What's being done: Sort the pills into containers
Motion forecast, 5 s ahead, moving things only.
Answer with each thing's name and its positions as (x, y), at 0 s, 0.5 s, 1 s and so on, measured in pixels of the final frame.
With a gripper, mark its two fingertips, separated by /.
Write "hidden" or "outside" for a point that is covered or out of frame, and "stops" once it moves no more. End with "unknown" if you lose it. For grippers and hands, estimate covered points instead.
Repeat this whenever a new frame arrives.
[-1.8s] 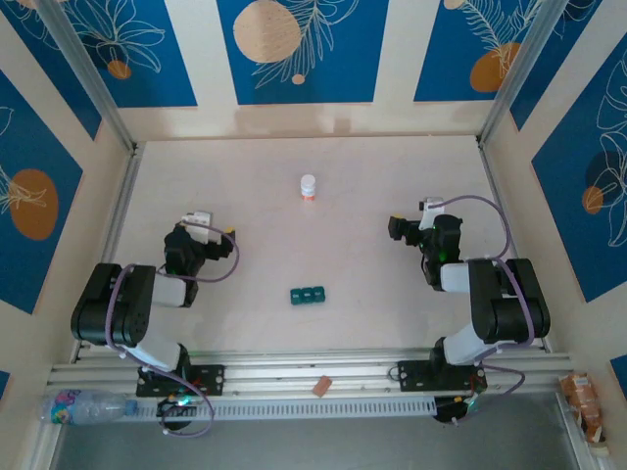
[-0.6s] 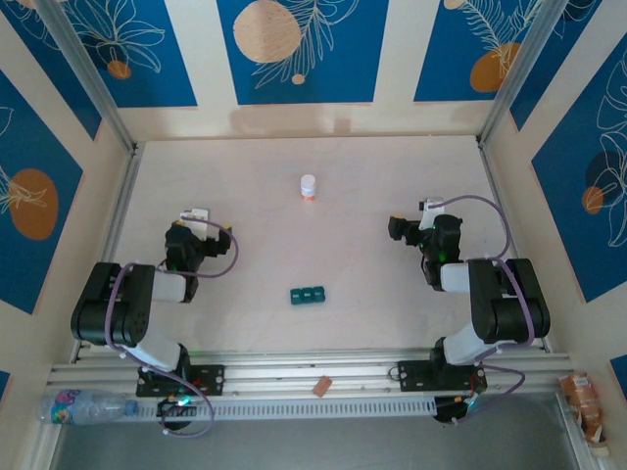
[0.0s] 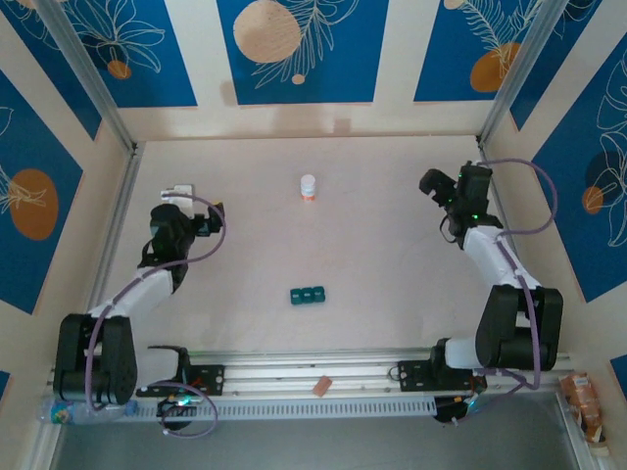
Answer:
teal pill organizer: (308, 295) (308, 295) (308, 295) (308, 295) (308, 295) (311, 288) (313, 283) (313, 282) (313, 279) (313, 276) (314, 267)
robot's left gripper: (179, 204)/(214, 203) (193, 215)/(225, 209) (224, 235)/(255, 232) (225, 239)/(256, 235) (225, 240)/(256, 236) (226, 243)/(256, 238) (224, 251)/(254, 242) (225, 251)/(255, 242) (225, 253)/(254, 241) (231, 252)/(259, 239) (266, 241)/(292, 234)
robot's right gripper: (430, 179)/(458, 197) (339, 222)/(370, 221) (307, 294)/(336, 276) (307, 314)/(334, 293) (307, 293)/(335, 277) (298, 277)/(327, 265) (301, 281)/(326, 271) (303, 293)/(324, 282) (308, 296)/(325, 286) (313, 292)/(324, 286) (312, 274)/(324, 270)

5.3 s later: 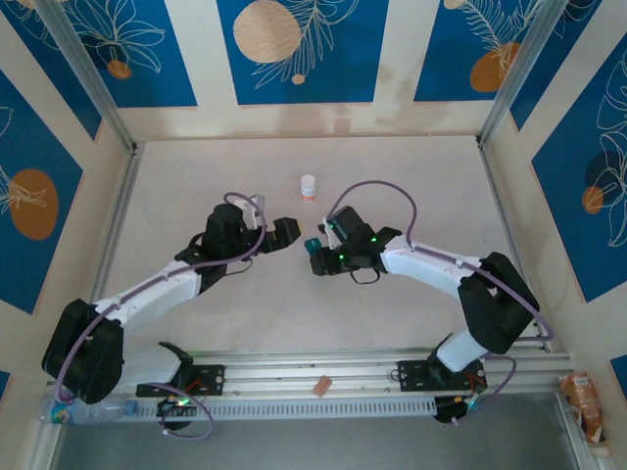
robot's left gripper: (279, 235)/(301, 228) (296, 235)/(314, 226) (302, 238)/(320, 229) (304, 239)/(321, 230) (307, 240)/(325, 231) (303, 233)/(322, 224) (302, 237)/(321, 227) (303, 238)/(322, 228) (303, 239)/(323, 229) (311, 237)/(330, 228) (268, 231)/(291, 218)

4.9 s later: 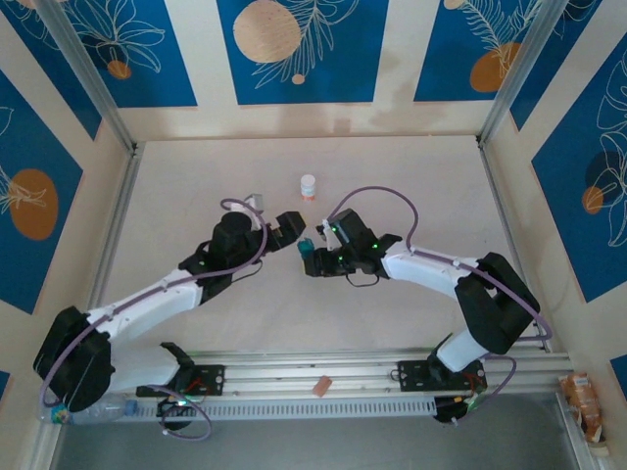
teal pill organizer: (309, 257) (307, 263) (308, 265) (314, 261) (319, 258) (321, 256) (322, 254) (322, 253) stops
robot's left gripper: (280, 230)/(302, 218) (254, 242)/(279, 229) (253, 245)/(278, 232) (252, 244)/(278, 232) (254, 240)/(281, 230) (258, 240)/(288, 233) (272, 243)/(304, 252) (281, 248)/(311, 263) (287, 251)/(315, 269) (287, 240)/(315, 258) (279, 225)/(308, 242)
robot's right gripper: (307, 268)/(317, 267) (309, 274)/(320, 271) (302, 281)/(320, 273) (308, 281)/(327, 273) (330, 268)/(350, 264) (344, 253)/(365, 253) (332, 240)/(352, 242) (329, 245)/(349, 246) stops

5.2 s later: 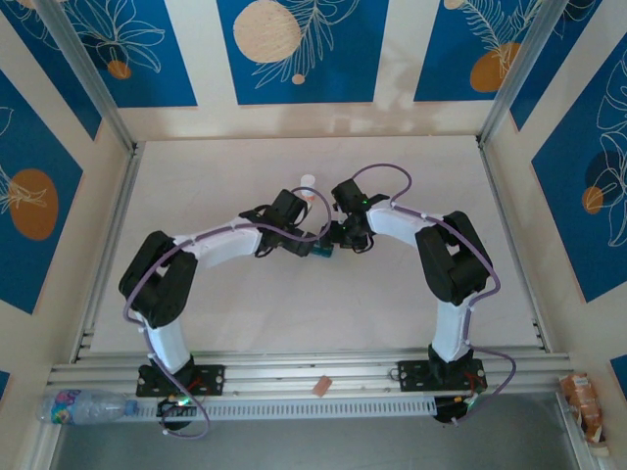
robot's left gripper: (276, 224)/(305, 240) (274, 223)/(304, 237) (264, 215)/(297, 227) (252, 220)/(286, 230) (251, 221)/(285, 230) (251, 220)/(285, 230) (255, 228)/(287, 240) (258, 233)/(289, 248) (266, 238)/(295, 256) (274, 249)/(301, 268) (269, 245)/(297, 263)
robot's right gripper: (326, 245)/(345, 246) (325, 245)/(344, 246) (321, 236)/(341, 236) (305, 233)/(322, 235) (289, 238)/(303, 240) (283, 241)/(298, 243) (310, 229)/(328, 230) (316, 250)/(335, 248) stops

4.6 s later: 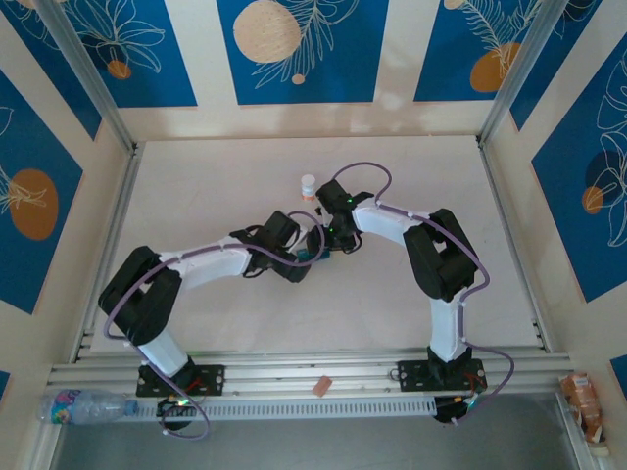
white and orange pill bottle: (308, 187) (308, 187) (308, 187) (308, 187) (308, 187) (308, 187) hidden (307, 188) (305, 188) (294, 192) (278, 210)
robot's left gripper: (275, 249)/(302, 268) (269, 242)/(297, 260) (261, 225)/(291, 239) (261, 228)/(291, 240) (266, 224)/(295, 235) (288, 185)/(319, 193) (291, 179)/(320, 186) (291, 180)/(313, 184) (301, 177)/(313, 180) (293, 184)/(305, 186) (271, 195)/(284, 198)
robot's right gripper: (314, 251)/(333, 249) (313, 251)/(331, 249) (312, 251)/(330, 249) (311, 251)/(330, 249) (321, 237)/(344, 238) (331, 197)/(363, 210) (339, 166)/(367, 189) (333, 158)/(359, 183) (323, 152)/(347, 176) (309, 162)/(336, 182) (329, 211)/(359, 224)

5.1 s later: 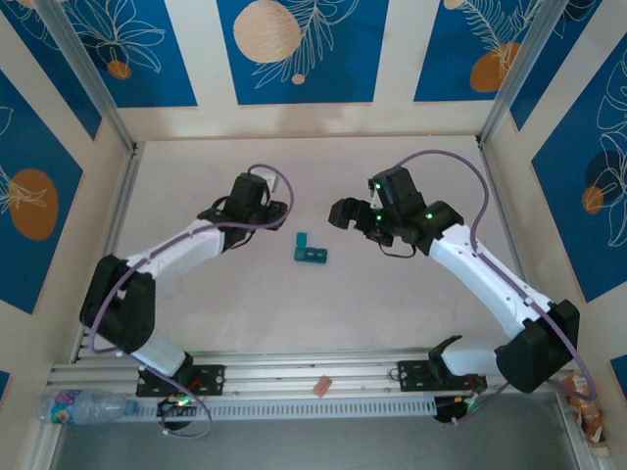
white and orange pill bottle: (273, 217) (284, 263) hidden hidden hidden (297, 282) (297, 281) (299, 274) (303, 263) (316, 235) (328, 207)
robot's left gripper: (269, 207)/(283, 209) (280, 251)/(293, 255) (292, 269)/(305, 274) (294, 270)/(313, 279) (283, 252)/(315, 263) (229, 229)/(262, 227) (211, 242)/(244, 236) (213, 244)/(246, 238) (226, 238)/(257, 236) (263, 221)/(289, 238) (298, 215)/(315, 243)
robot's right gripper: (334, 218)/(364, 229) (340, 242)/(370, 249) (339, 249)/(368, 253) (337, 252)/(366, 255) (338, 249)/(366, 252) (303, 259)/(331, 254) (286, 281)/(311, 269) (294, 281)/(305, 276) (306, 253)/(318, 250) (333, 195)/(344, 195) (325, 204)/(335, 205)

